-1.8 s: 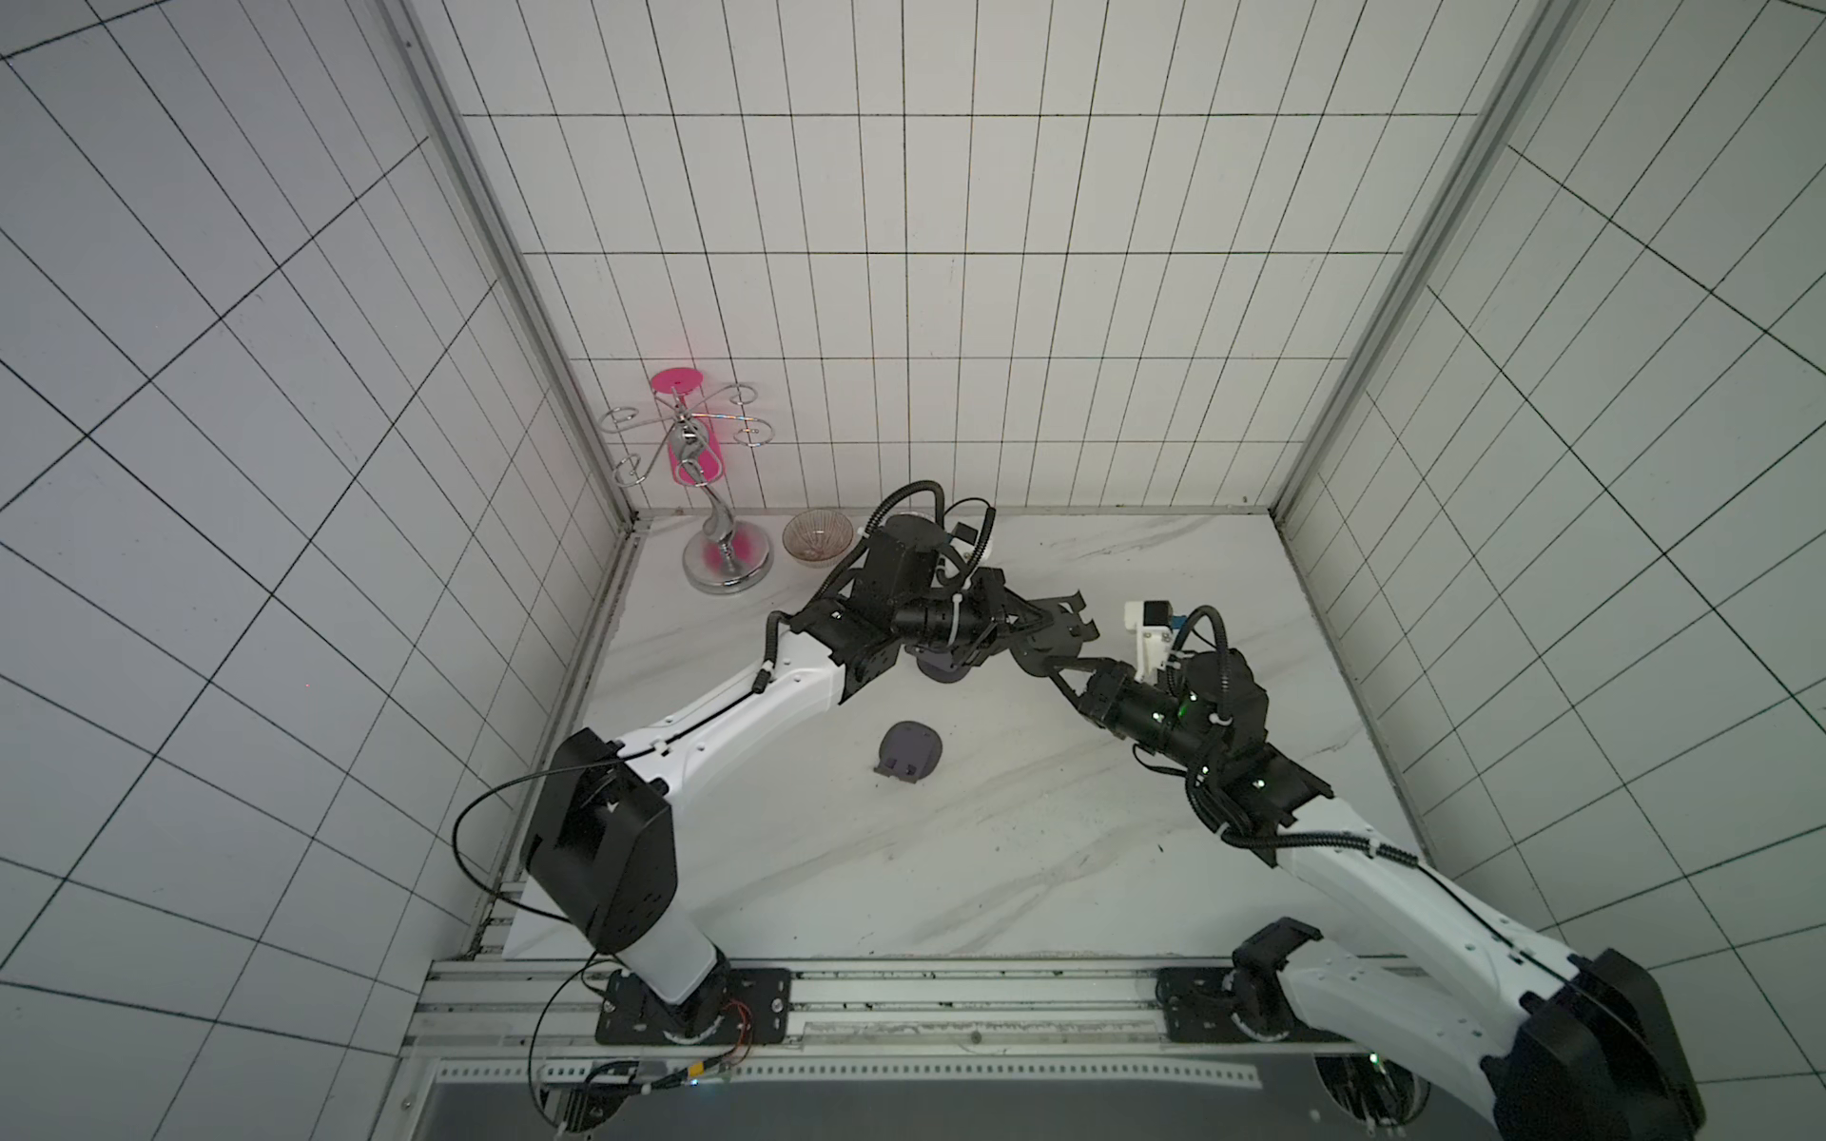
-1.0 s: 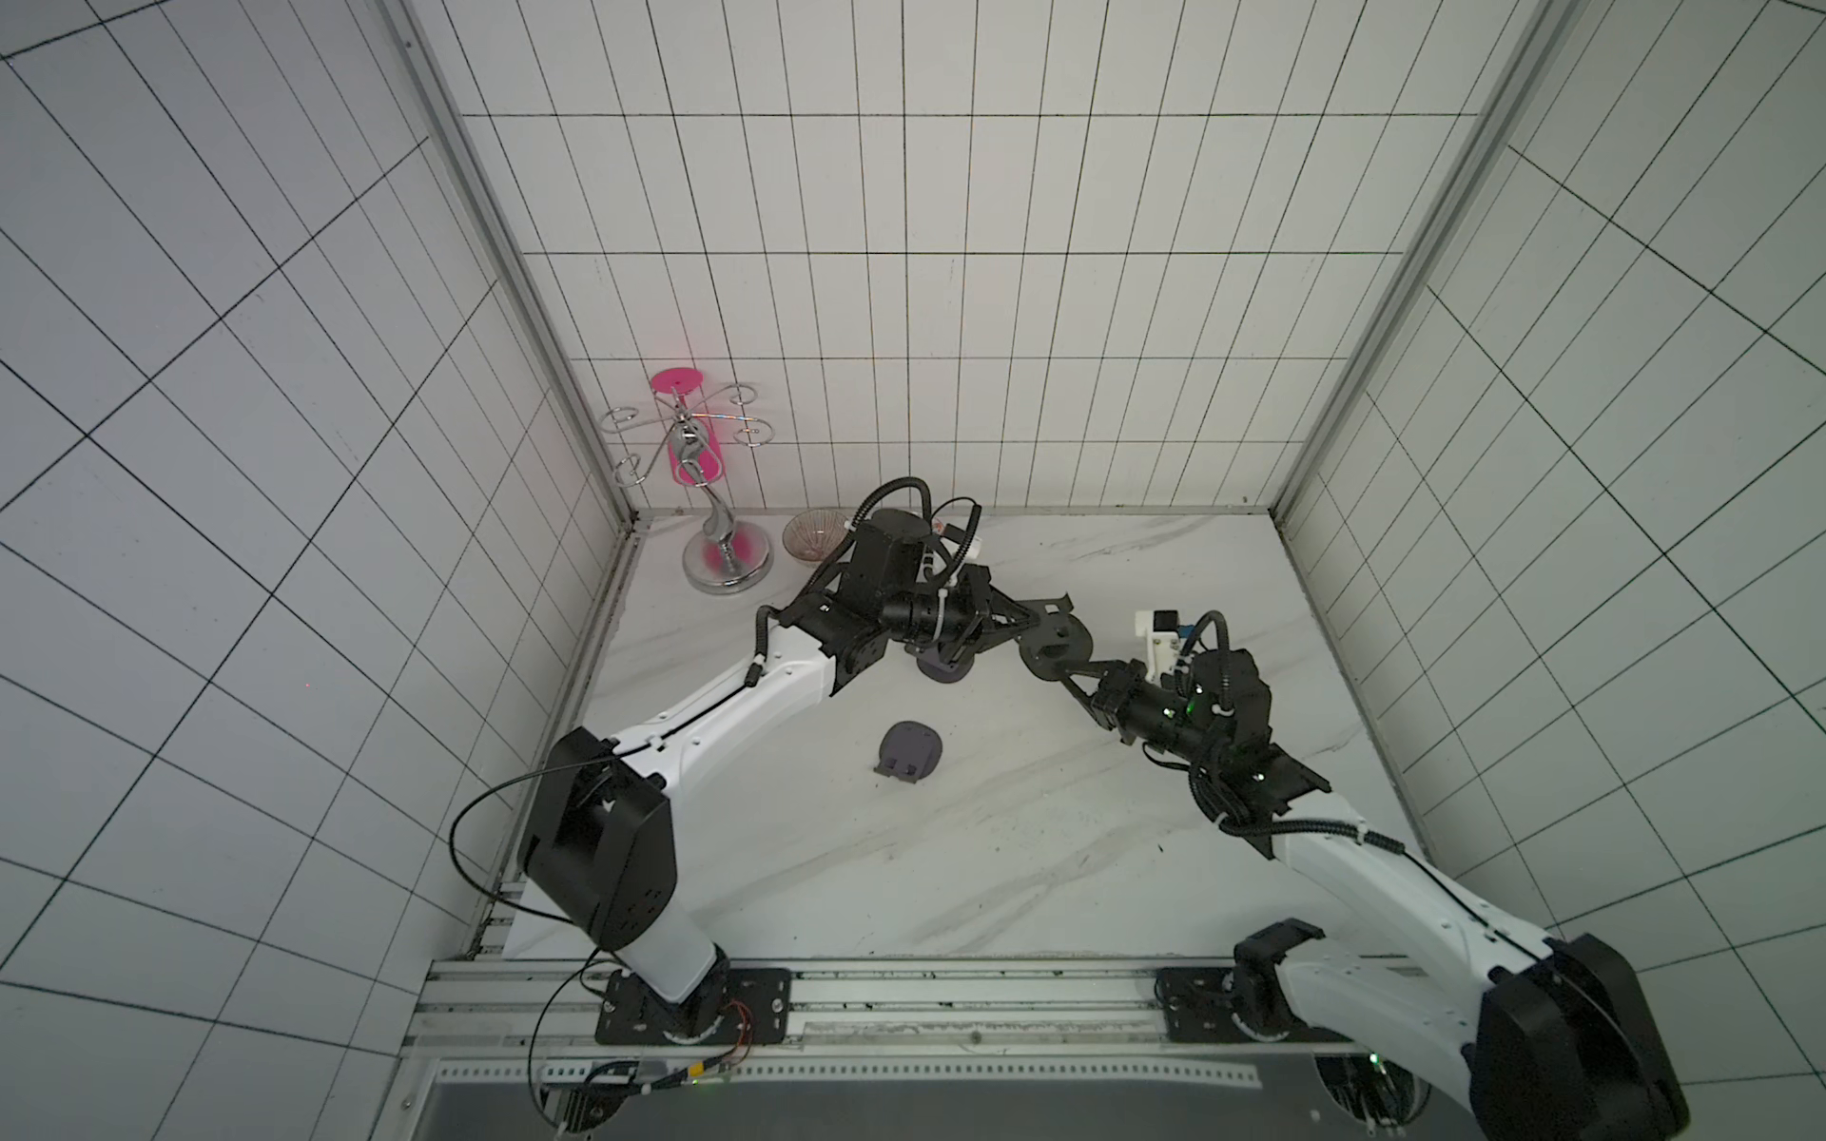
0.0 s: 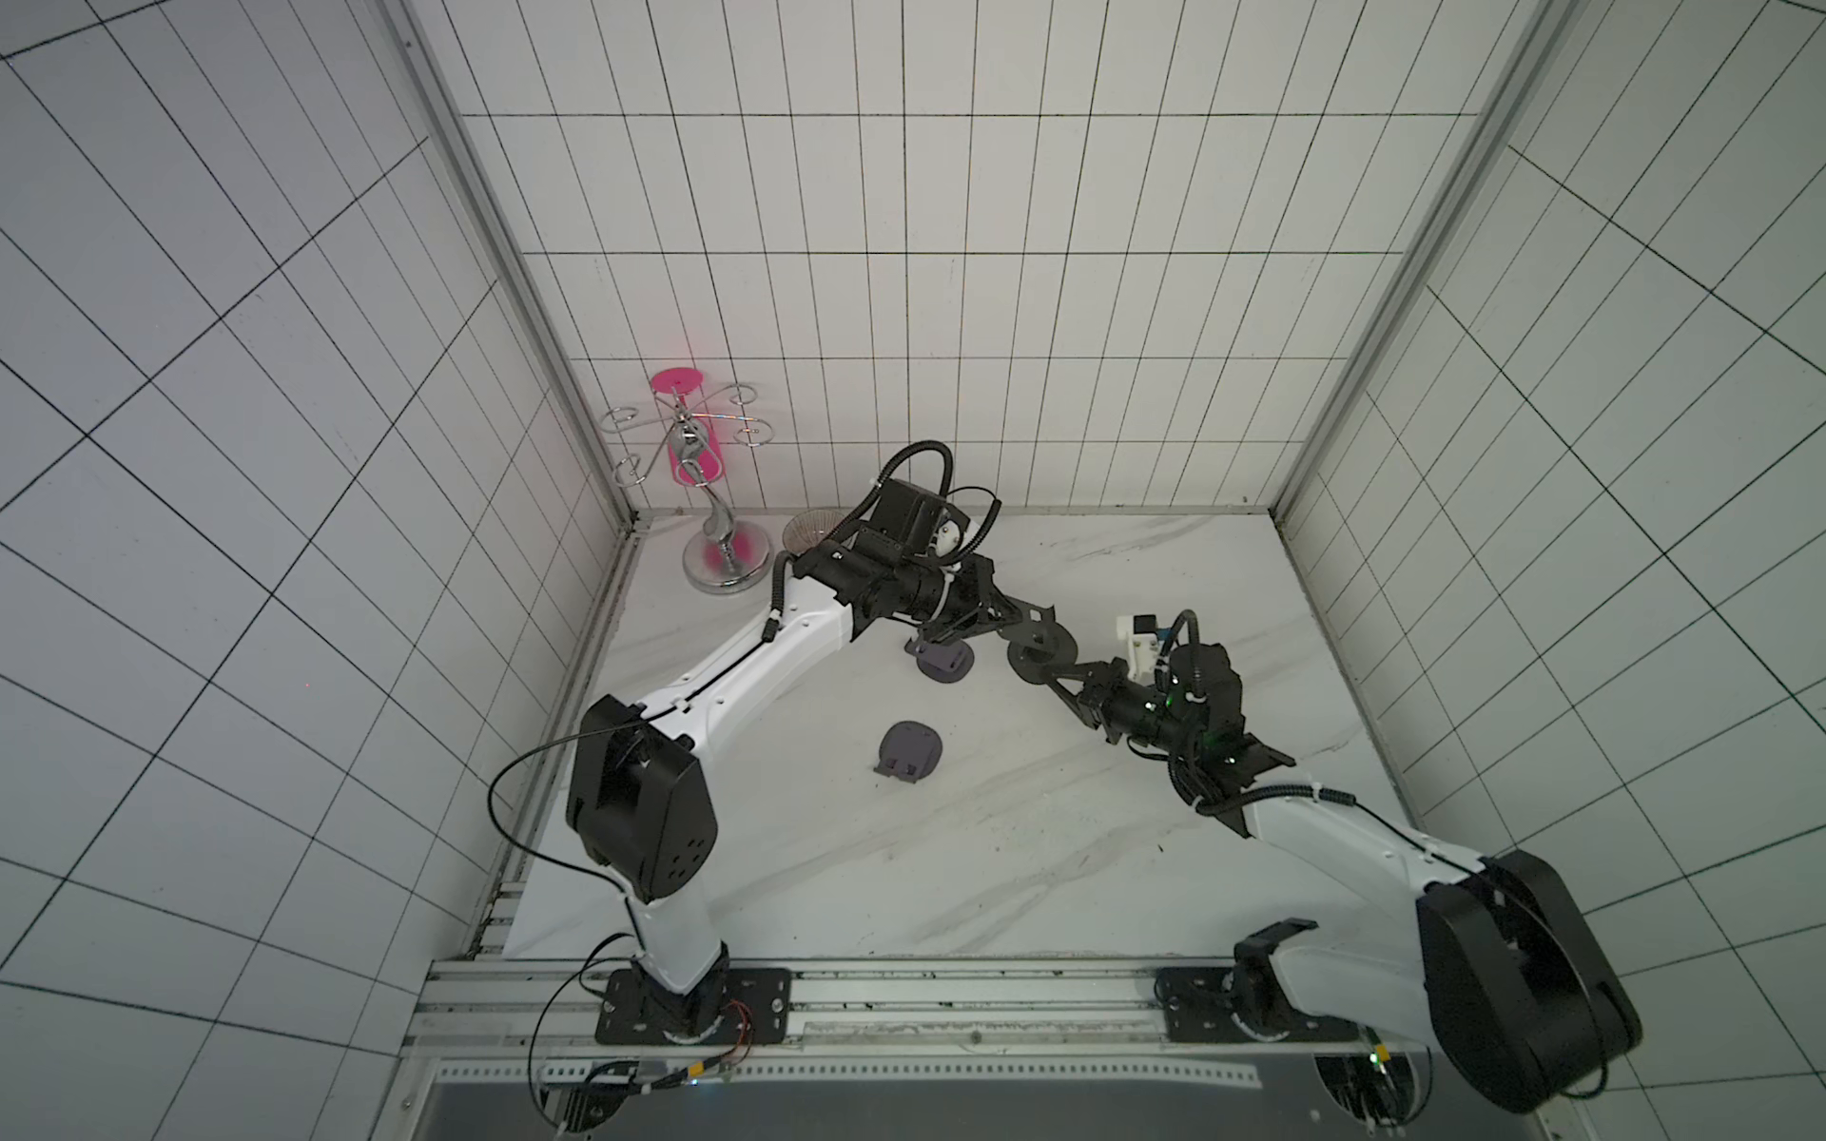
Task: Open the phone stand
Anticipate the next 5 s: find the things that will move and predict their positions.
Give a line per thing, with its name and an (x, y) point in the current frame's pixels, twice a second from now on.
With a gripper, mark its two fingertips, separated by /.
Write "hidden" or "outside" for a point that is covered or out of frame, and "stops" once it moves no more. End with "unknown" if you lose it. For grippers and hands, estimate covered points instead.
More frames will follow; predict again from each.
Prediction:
dark gray phone stand: (1041, 648) (1037, 586) (1049, 622) (1061, 682) stops
robot's left gripper: (1018, 615)/(1018, 614) (1015, 551)/(1016, 550) (1064, 629)/(1065, 629) (1067, 668)/(1067, 668) (1055, 657)/(1079, 666) (1022, 589)/(1061, 598) (882, 649)/(916, 645) (885, 636)/(914, 632) (901, 639)/(923, 635) (909, 652)/(934, 649) (924, 653)/(926, 652)
robot's right gripper: (1047, 675)/(1048, 676) (1059, 686)/(1071, 708) (1173, 670)/(1194, 690) (1191, 703)/(1221, 725) (1186, 710)/(1215, 731) (1184, 710)/(1211, 729) (1077, 696)/(1104, 706) (988, 687)/(1013, 697) stops

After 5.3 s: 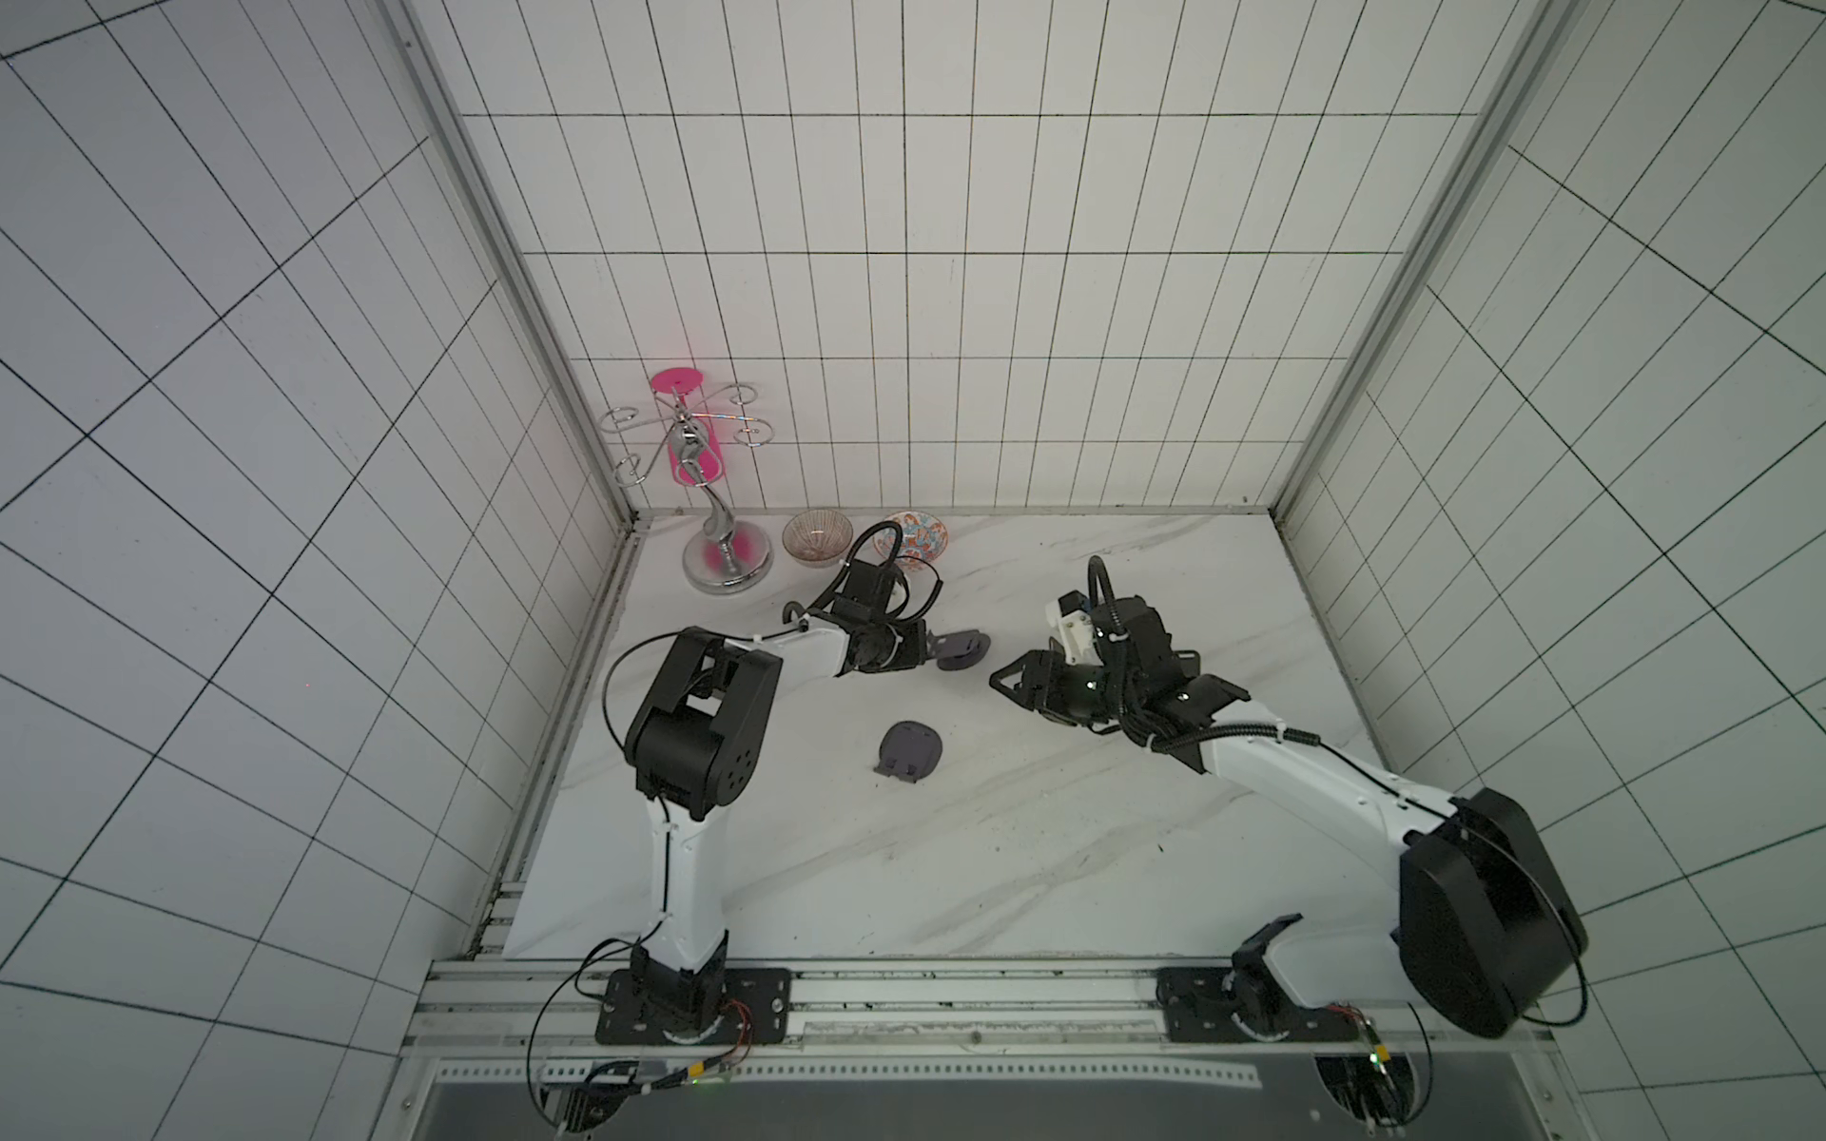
robot's right gripper: (992, 679)/(1014, 689) (1006, 679)/(1025, 688) (1053, 641)/(1068, 648) (1027, 634)/(1036, 644) (1003, 638)/(1012, 649) (988, 647)/(997, 656) (983, 656)/(983, 657) (1001, 652)/(1013, 661) (1010, 660)/(1025, 669) (1016, 652)/(1031, 660) (1014, 634)/(1029, 643)

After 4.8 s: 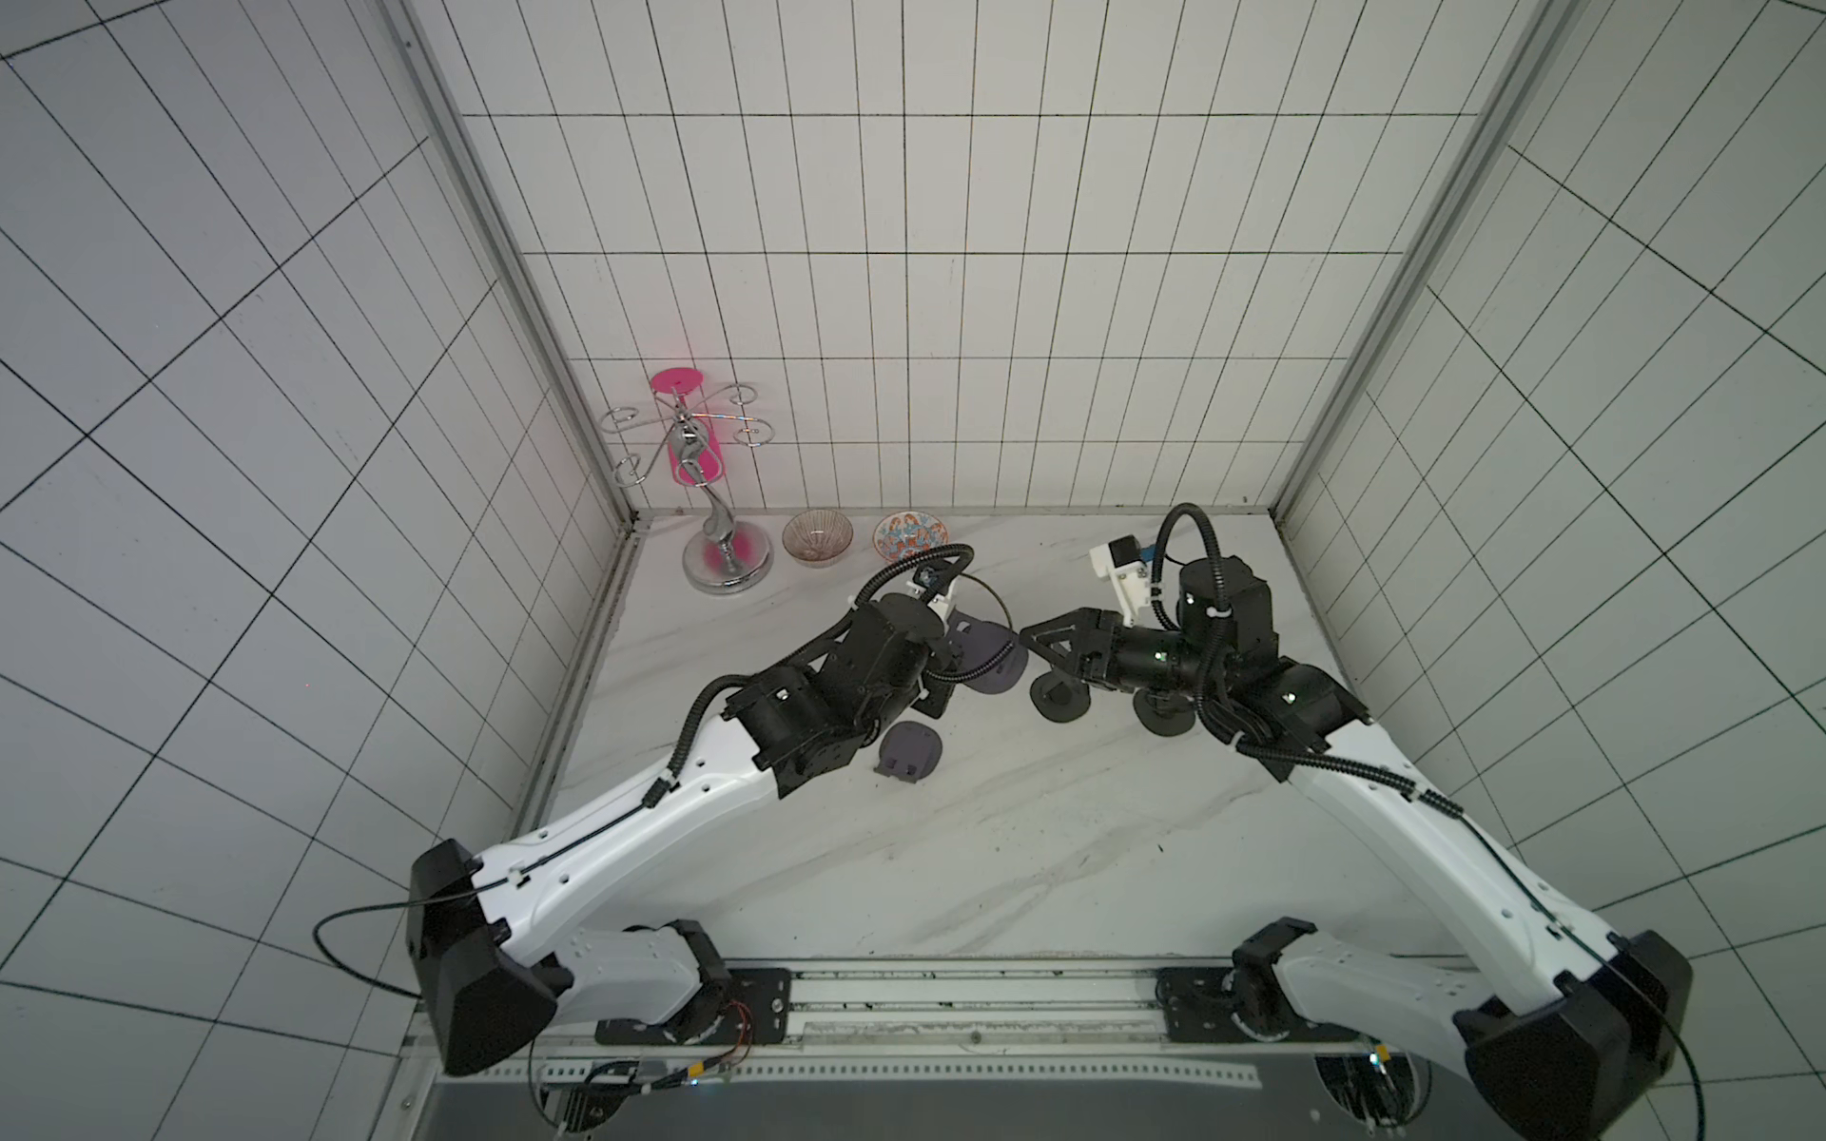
purple-gray phone stand: (987, 653) (990, 656) (992, 652) (996, 656) (996, 652) (996, 644) (996, 627) (996, 610) stops
robot's left gripper: (937, 637)/(938, 638) (939, 638)/(940, 639) (942, 637)/(943, 638) (946, 636)/(947, 637) (945, 637)/(946, 638) (935, 607)/(970, 621) (869, 629)/(901, 629) (939, 659)/(963, 653) (964, 658)/(979, 652) stops
robot's right gripper: (1022, 634)/(1037, 642) (1004, 630)/(1019, 639) (993, 621)/(1004, 631) (991, 628)/(1002, 639) (997, 631)/(998, 632) (995, 648)/(995, 649) (1019, 616)/(1019, 618) (1014, 592)/(1014, 593) stops

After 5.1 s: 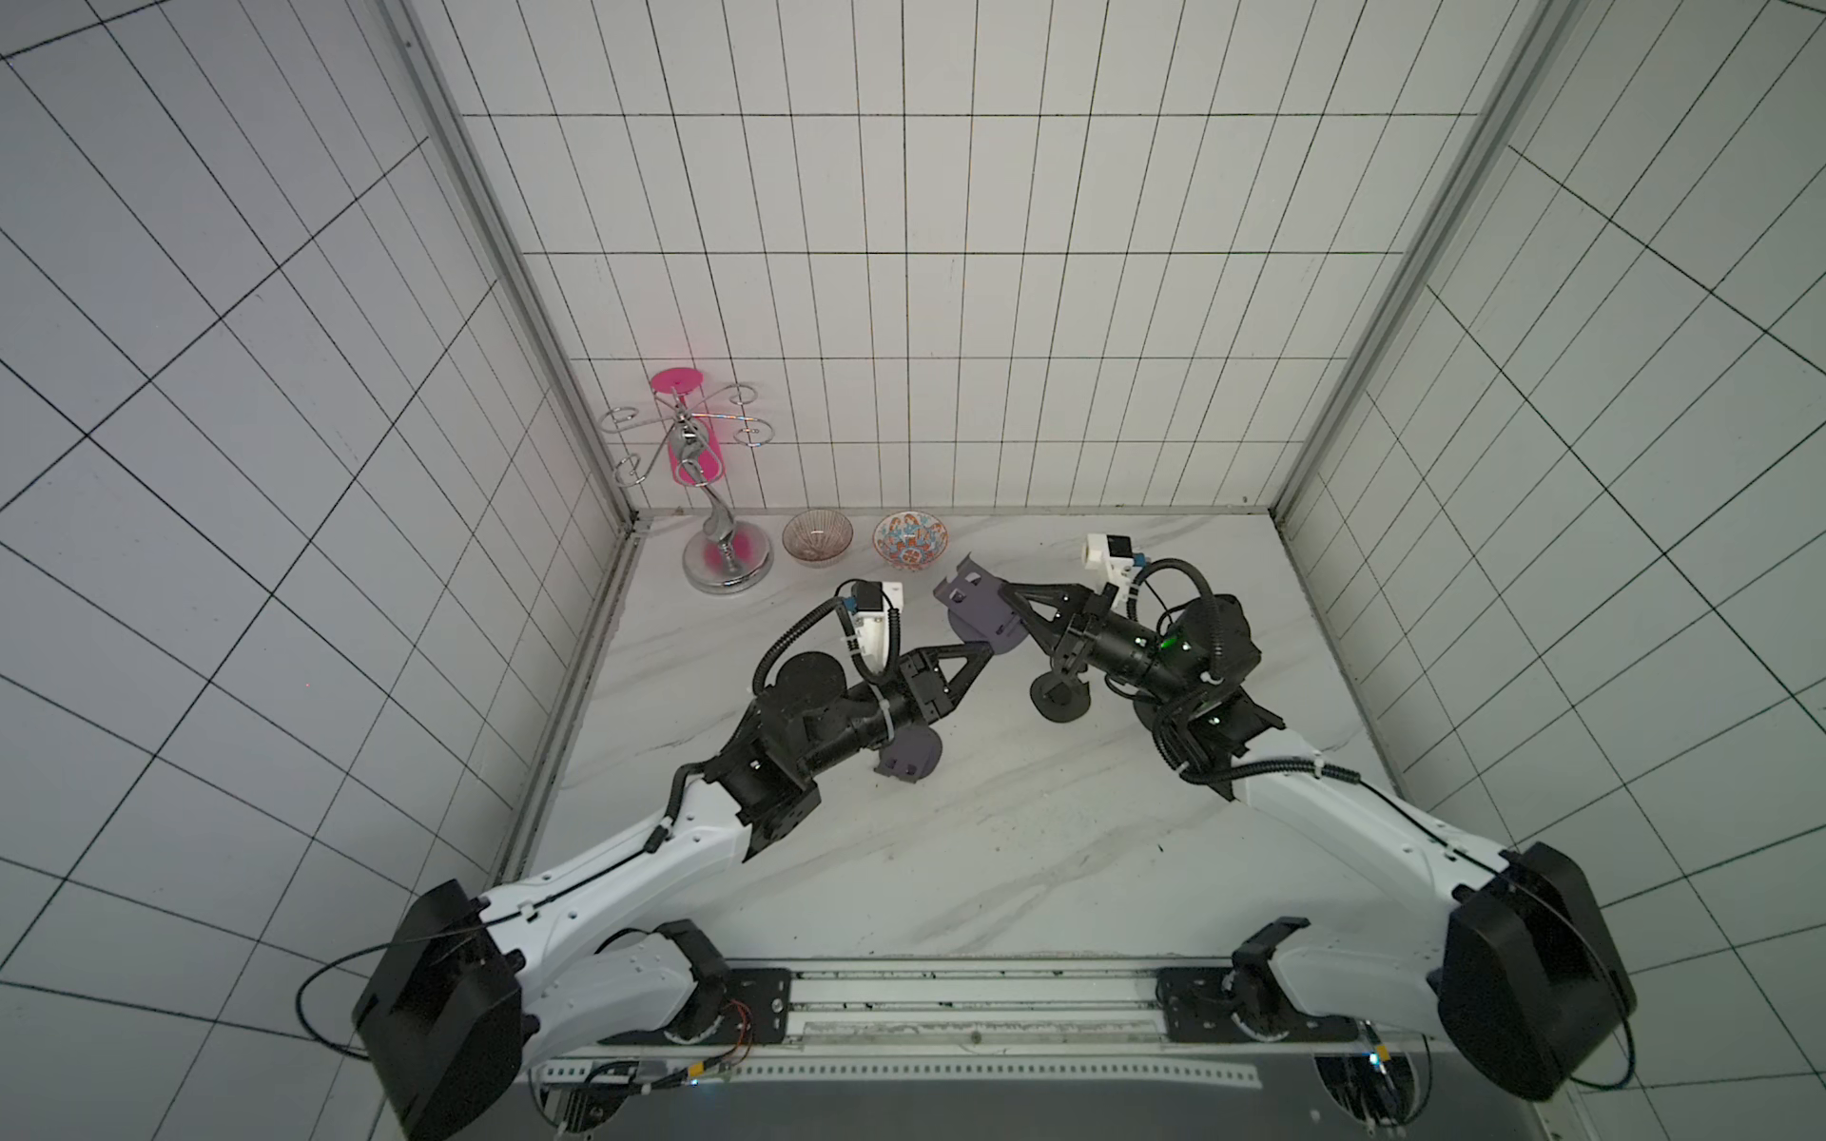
robot's left gripper: (976, 651)/(987, 648) (969, 640)/(978, 637) (978, 633)/(978, 632) (963, 640)/(964, 640) (959, 653)/(959, 652) (963, 657)/(964, 657) (968, 661)/(968, 661) (958, 647)/(965, 643) (956, 640)/(966, 635) (948, 621)/(961, 618) (954, 625)/(963, 623)
robot's right gripper: (1002, 588)/(1001, 589) (996, 593)/(996, 593) (996, 590)/(996, 590) (990, 598)/(990, 599) (990, 611)/(989, 612) (996, 617)/(996, 619) (1003, 622)/(1003, 623) (1006, 615)/(1006, 616) (1008, 611)/(1008, 612) (1000, 625)/(999, 626) (997, 626)/(997, 627)

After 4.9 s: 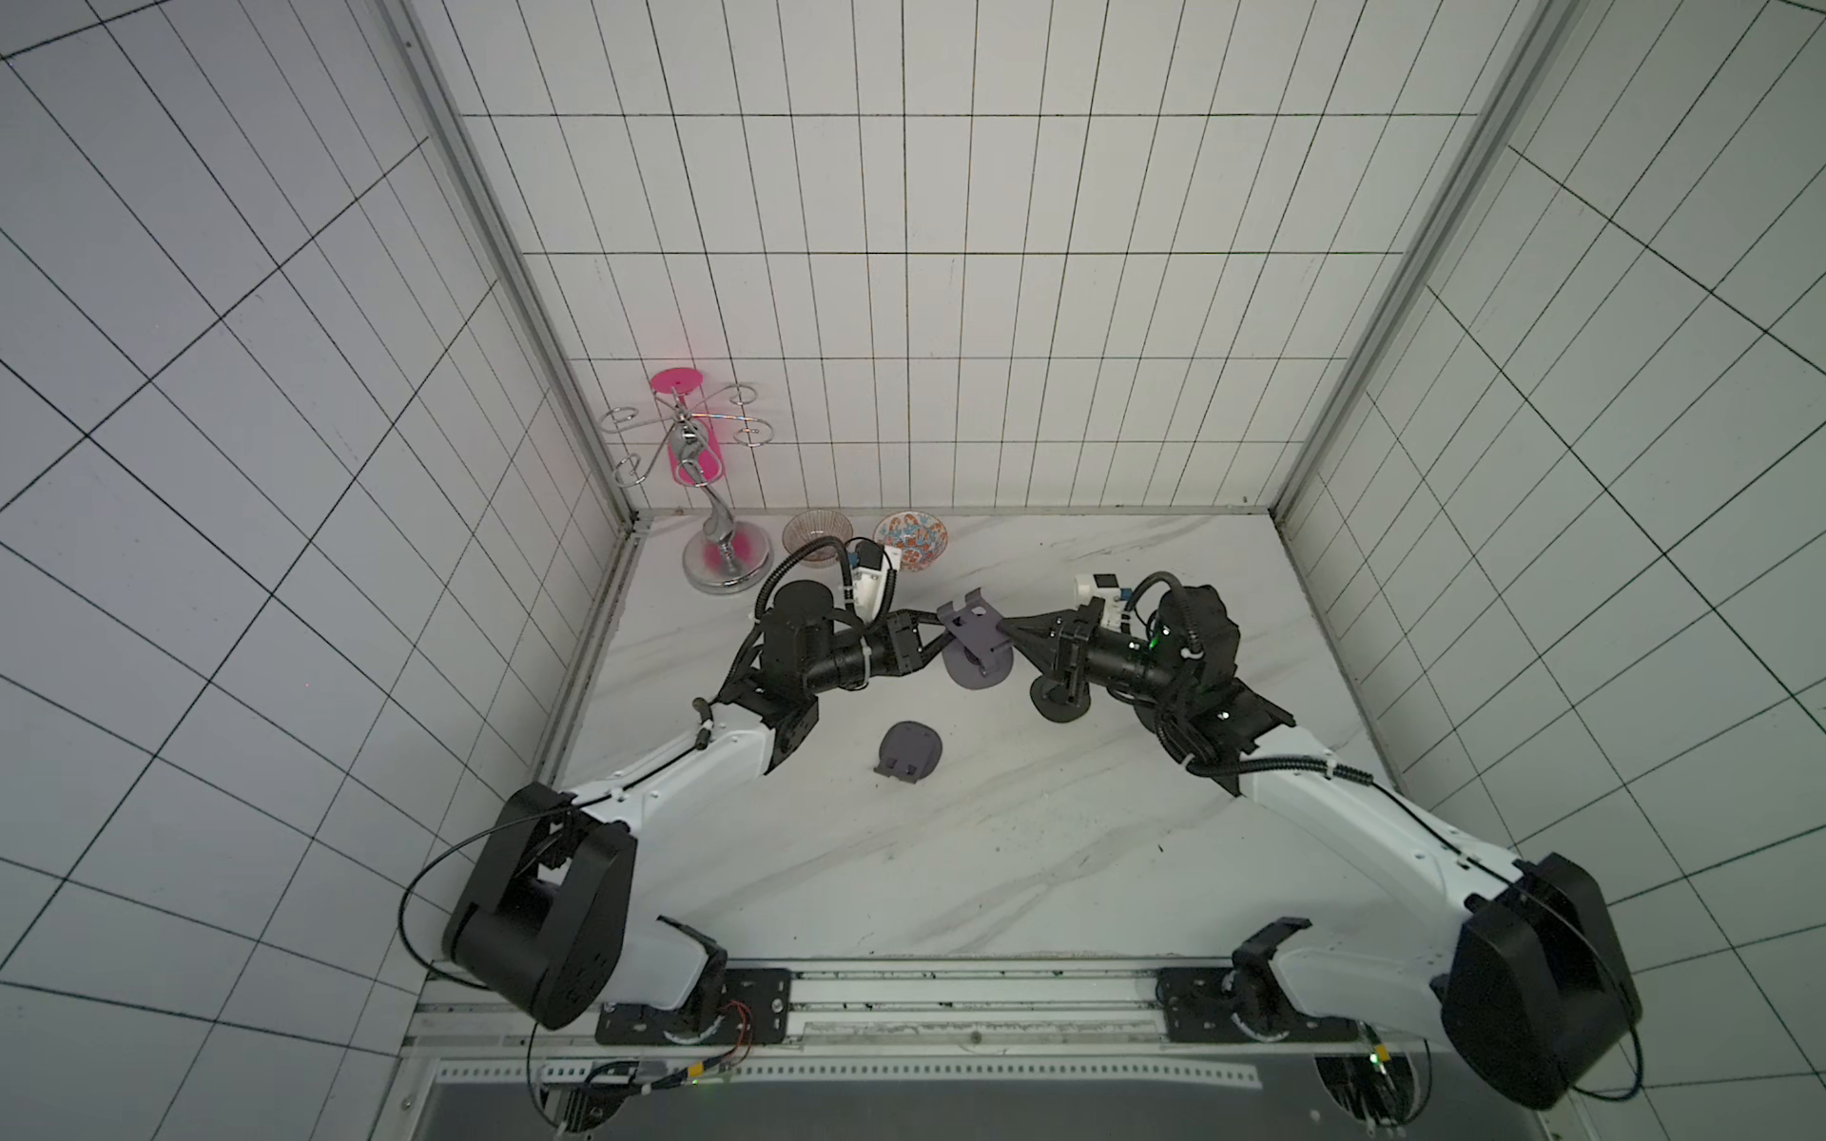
robot's left gripper: (956, 624)/(962, 623) (954, 634)/(960, 633) (947, 647)/(958, 645) (932, 656)/(948, 653) (944, 664)/(960, 661) (957, 647)/(964, 646) stops

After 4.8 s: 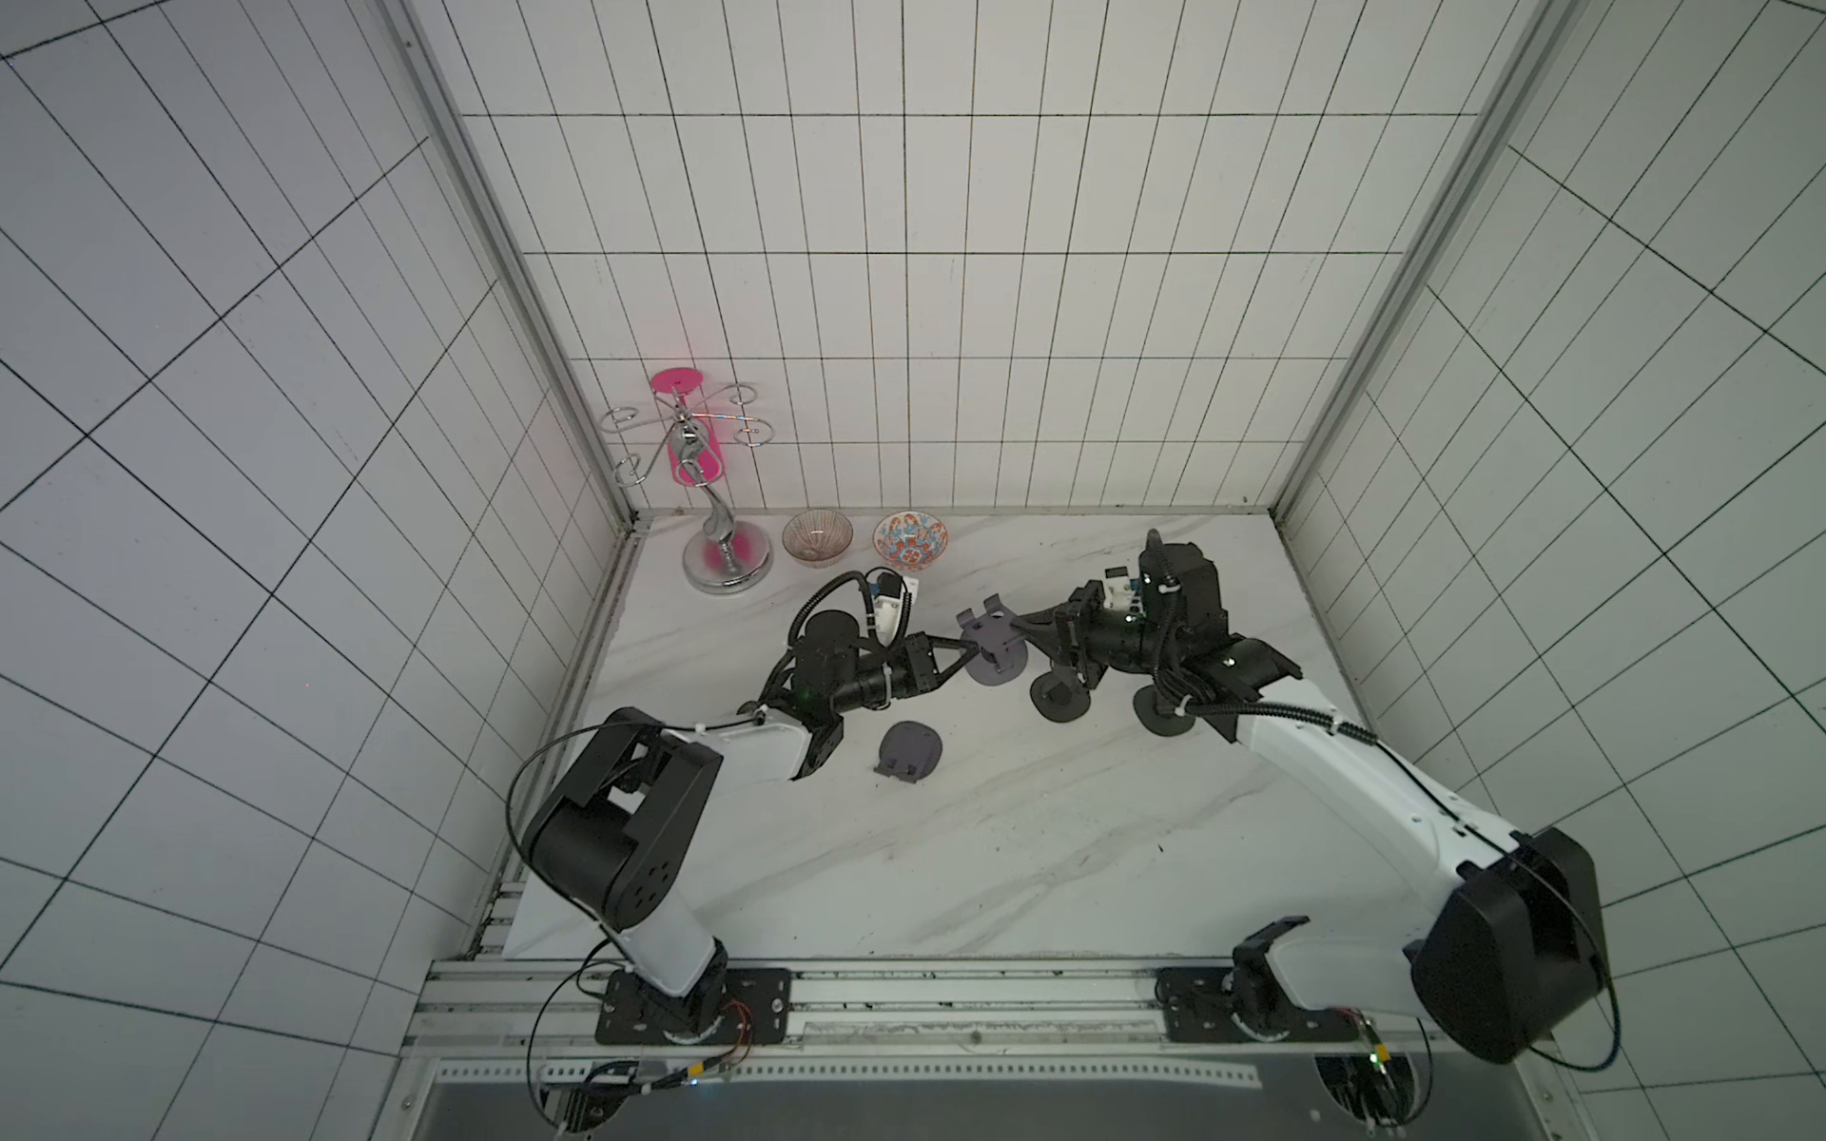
purple-gray phone stand: (993, 642) (989, 631) (981, 610) (984, 598) (979, 596) (962, 582) (942, 542) (957, 559) (962, 584) stops
robot's left gripper: (970, 655)/(971, 655) (967, 647)/(967, 647) (962, 631)/(963, 631) (965, 622)/(966, 622) (959, 623)/(959, 623) (963, 640)/(965, 640) (927, 706)/(946, 701) (883, 645)/(914, 652) (891, 647)/(922, 652) (902, 621)/(931, 630) (924, 618)/(944, 624)
robot's right gripper: (1011, 620)/(1011, 621) (1005, 606)/(1005, 607) (1001, 581)/(1002, 582) (1003, 572)/(1004, 573) (996, 565)/(996, 566) (988, 571)/(989, 573) (990, 531)/(990, 532) (1000, 557)/(1000, 559) (1008, 568)/(1008, 569) (1006, 579)/(1006, 580) (997, 582)/(997, 583)

